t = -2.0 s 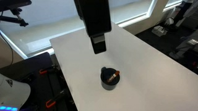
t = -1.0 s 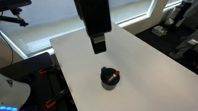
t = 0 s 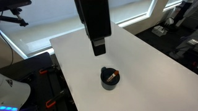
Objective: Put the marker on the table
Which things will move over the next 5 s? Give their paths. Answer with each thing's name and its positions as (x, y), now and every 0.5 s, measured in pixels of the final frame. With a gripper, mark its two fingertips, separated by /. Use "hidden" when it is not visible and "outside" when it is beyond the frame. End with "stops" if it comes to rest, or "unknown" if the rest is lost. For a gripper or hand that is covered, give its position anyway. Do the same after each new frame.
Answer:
gripper: (100, 52)/(91, 34) (100, 62)/(92, 46) (101, 62)/(93, 47) (101, 73)/(95, 58) (105, 75)/(99, 61) (104, 77)/(99, 64) (111, 74)/(104, 62) (112, 76)/(105, 64) (115, 77)/(108, 66) (116, 78)/(109, 67) (119, 79)/(112, 68)

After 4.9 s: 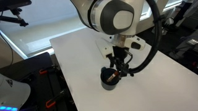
gripper: (119, 79)/(112, 68) (118, 79)/(112, 70) (116, 78)/(113, 73) (114, 76)/(114, 76) (116, 78)/(112, 72) (118, 79)/(111, 68) (117, 79)/(110, 68) (117, 79)/(110, 68) (123, 78)/(115, 67) (123, 79)/(118, 71) (123, 81)/(118, 73)

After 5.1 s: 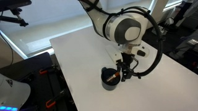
gripper: (123, 81)/(118, 73) (128, 79)/(121, 69) (130, 84)/(123, 72) (129, 83)/(122, 71) (131, 77)/(124, 66) (132, 89)/(125, 75) (131, 88)/(124, 74) (127, 79)/(120, 68) (127, 80)/(119, 69) (126, 81)/(119, 70) (125, 83)/(117, 72)

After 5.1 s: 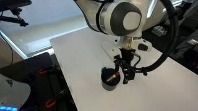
brown and white marker: (113, 77) (113, 79) (113, 81) (113, 82) (112, 82) (110, 81) stops
dark teal mug: (111, 79) (110, 80) (110, 82) (110, 83) stops
gripper: (125, 83)/(117, 72) (123, 81)/(118, 75) (121, 79)/(120, 77) (121, 79)/(120, 77) (122, 77)/(120, 75) (128, 71)/(127, 69) (130, 70)/(127, 67) (128, 76)/(127, 75) (126, 80)/(120, 73) (119, 77)/(106, 68) (116, 79)/(104, 70)

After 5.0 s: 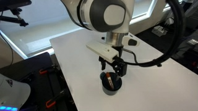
brown and white marker: (110, 81) (111, 82) (112, 83) (113, 84) (114, 84) (116, 83) (123, 77) (133, 69) (143, 63) (153, 74) (151, 84)
dark teal mug: (111, 83) (112, 84) (113, 85) (113, 86) (114, 87) (114, 86) (115, 85) (117, 83) (118, 82) stops
gripper: (116, 79)/(104, 70) (116, 81)/(106, 73) (117, 81)/(107, 73) (114, 79)/(110, 76) (115, 78)/(113, 76) (116, 78)/(114, 75) (127, 69)/(124, 67) (139, 57)/(137, 55) (150, 54)/(148, 52) (162, 67)/(159, 65) (159, 80)/(157, 77)

